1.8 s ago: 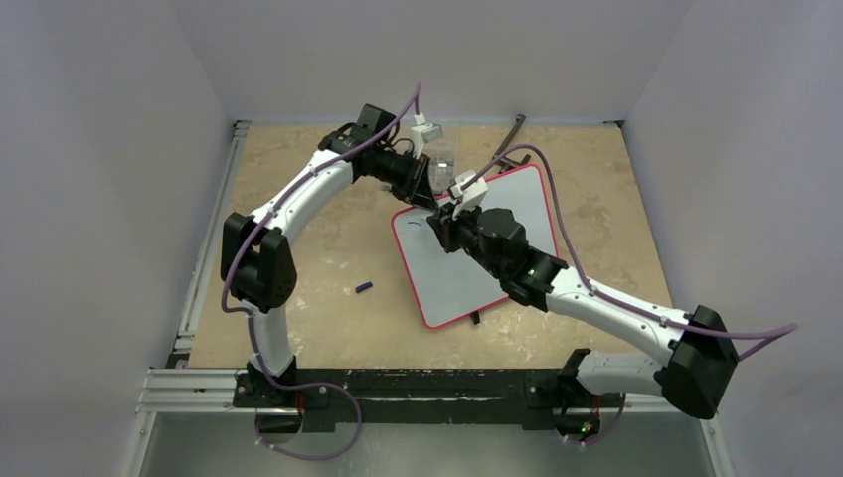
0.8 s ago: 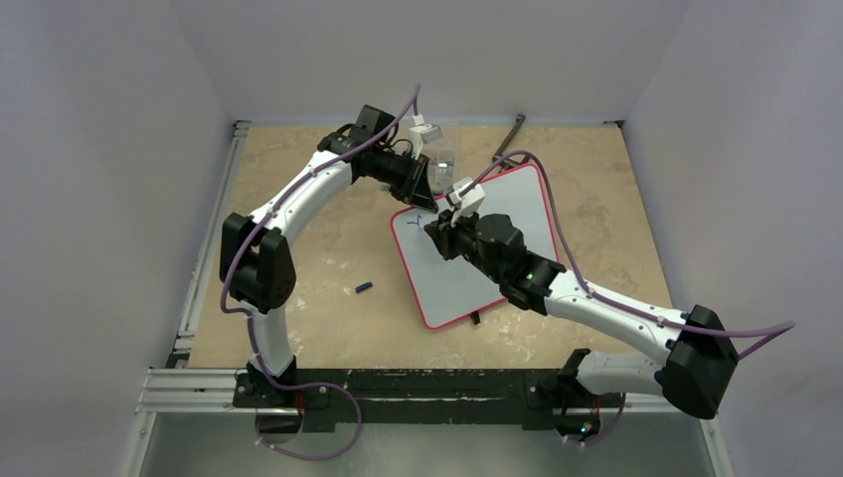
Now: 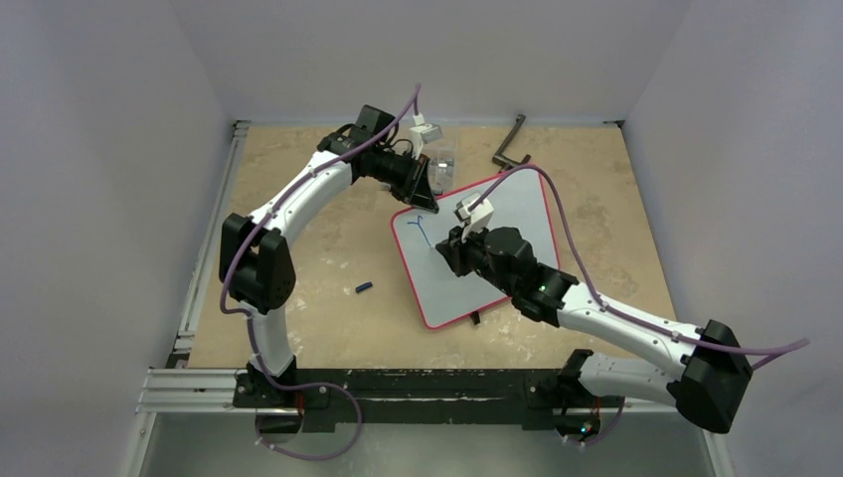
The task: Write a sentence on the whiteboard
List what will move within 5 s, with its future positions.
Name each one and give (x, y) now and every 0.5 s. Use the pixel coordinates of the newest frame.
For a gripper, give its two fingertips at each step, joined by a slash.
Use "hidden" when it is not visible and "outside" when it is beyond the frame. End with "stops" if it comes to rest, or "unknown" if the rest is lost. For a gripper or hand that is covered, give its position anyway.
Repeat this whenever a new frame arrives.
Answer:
white marker pen: (441, 249) (442, 233) (441, 225) (439, 228) (443, 234) (445, 231) (442, 223) (440, 223) (446, 221) (451, 216) (453, 217)
robot's right gripper: (439, 244)/(442, 242) (440, 222)/(443, 221) (440, 220)/(443, 219) (438, 219)/(441, 218) (439, 230)/(442, 229) (447, 228)/(450, 226) (440, 214)/(443, 213) (438, 219)/(441, 217) (444, 216)/(447, 215) (453, 207)/(456, 206) (451, 208)/(454, 207)

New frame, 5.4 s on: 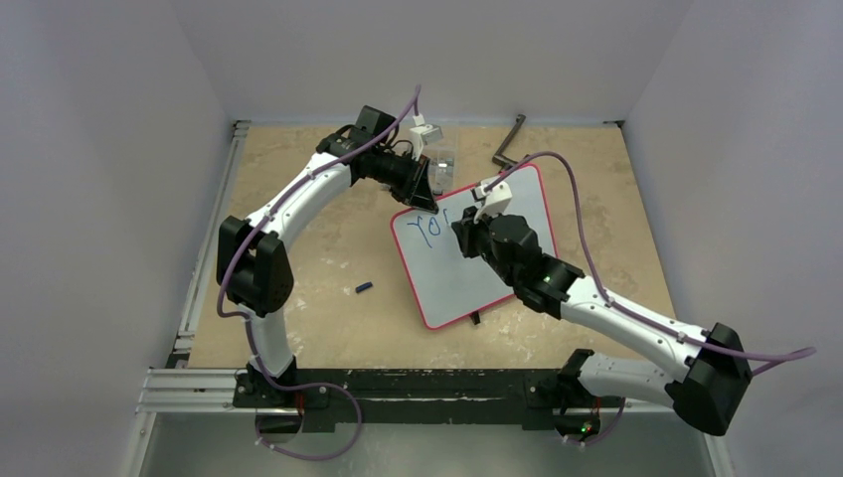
white marker pen: (457, 228) (461, 218) (465, 209) (467, 212) (473, 221) (484, 214) (492, 197) (483, 194) (481, 196) (482, 202) (498, 194)
robot's right gripper: (456, 222)/(459, 221) (464, 221)/(467, 220) (465, 202)/(468, 201) (465, 200)/(468, 199) (471, 215)/(474, 214) (485, 212)/(489, 212) (492, 190)/(496, 190) (482, 187)/(485, 187) (481, 191)/(484, 190) (479, 197)/(482, 196) (497, 188)/(500, 188)

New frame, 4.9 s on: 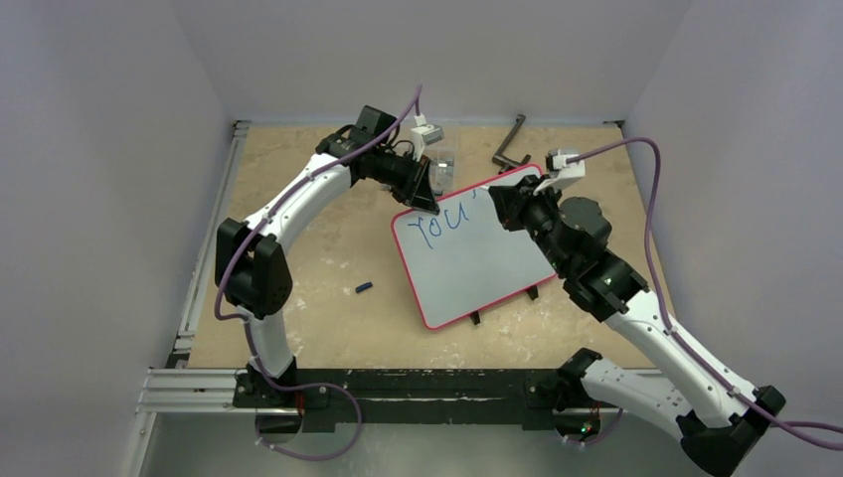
white marker pen: (497, 192) (504, 205) (499, 204) (495, 208) (490, 208) (485, 207) (490, 218) (490, 217) (489, 204) (498, 199) (500, 203)
robot's right gripper: (494, 186)/(498, 186) (503, 200)/(506, 200) (497, 199)/(501, 198) (492, 204)/(496, 203) (489, 201)/(493, 200) (485, 201)/(488, 201) (490, 213)/(493, 212) (489, 213)/(492, 213) (489, 198)/(492, 198) (499, 192)/(502, 192) (501, 201)/(504, 201)

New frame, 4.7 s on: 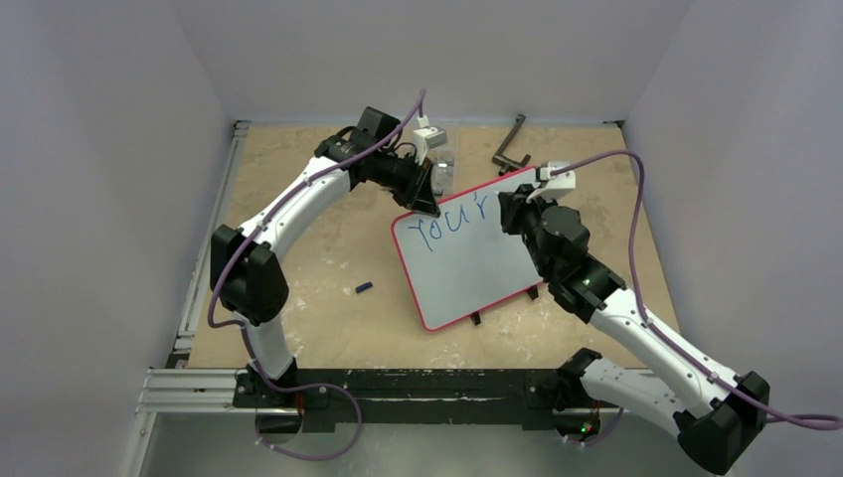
white marker pen: (503, 198) (498, 208) (500, 205) (499, 203) (497, 202) (505, 198) (513, 193) (516, 194) (488, 223) (467, 253) (448, 266)
robot's right gripper: (503, 192)/(507, 192) (497, 203)/(501, 203) (502, 200)/(506, 200) (499, 198)/(502, 198) (493, 198)/(496, 198) (498, 207)/(502, 207) (510, 197)/(513, 197) (514, 188)/(518, 188) (486, 219)/(489, 218) (465, 248)/(467, 247) (445, 261)/(447, 259)

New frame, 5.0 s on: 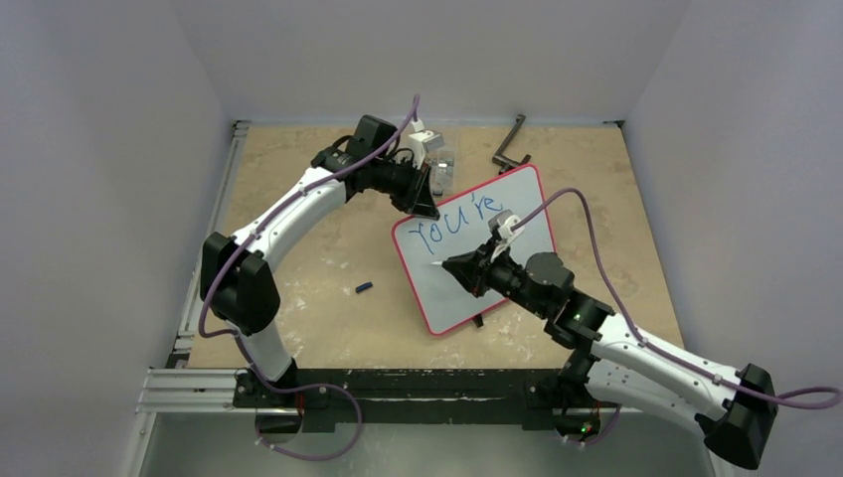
white marker pen: (448, 266) (444, 277) (443, 276) (438, 278) (438, 282) (447, 285) (452, 272) (458, 266) (452, 264) (448, 272) (456, 275)
robot's right gripper: (444, 262)/(447, 260) (440, 274)/(442, 271) (441, 271)/(444, 269) (435, 272)/(438, 271) (433, 277)/(436, 275) (445, 280)/(448, 278) (450, 267)/(454, 266) (456, 262)/(459, 261) (451, 259)/(455, 258) (448, 268)/(451, 266) (456, 269)/(459, 268)

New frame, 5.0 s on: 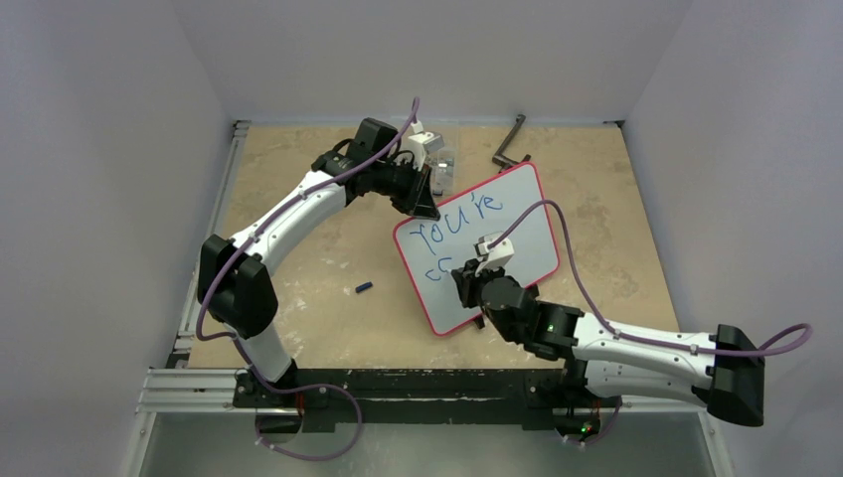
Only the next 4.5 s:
white marker pen: (456, 275) (458, 265) (460, 265) (470, 267) (478, 249) (482, 244) (486, 246) (485, 243) (476, 247) (470, 252)
robot's right gripper: (455, 269)/(459, 268) (457, 258)/(460, 257) (460, 260)/(463, 259) (469, 263)/(473, 263) (480, 244)/(483, 243) (482, 237)/(485, 237) (485, 240)/(489, 240) (484, 238)/(487, 237) (474, 243)/(477, 243) (468, 248)/(471, 247)

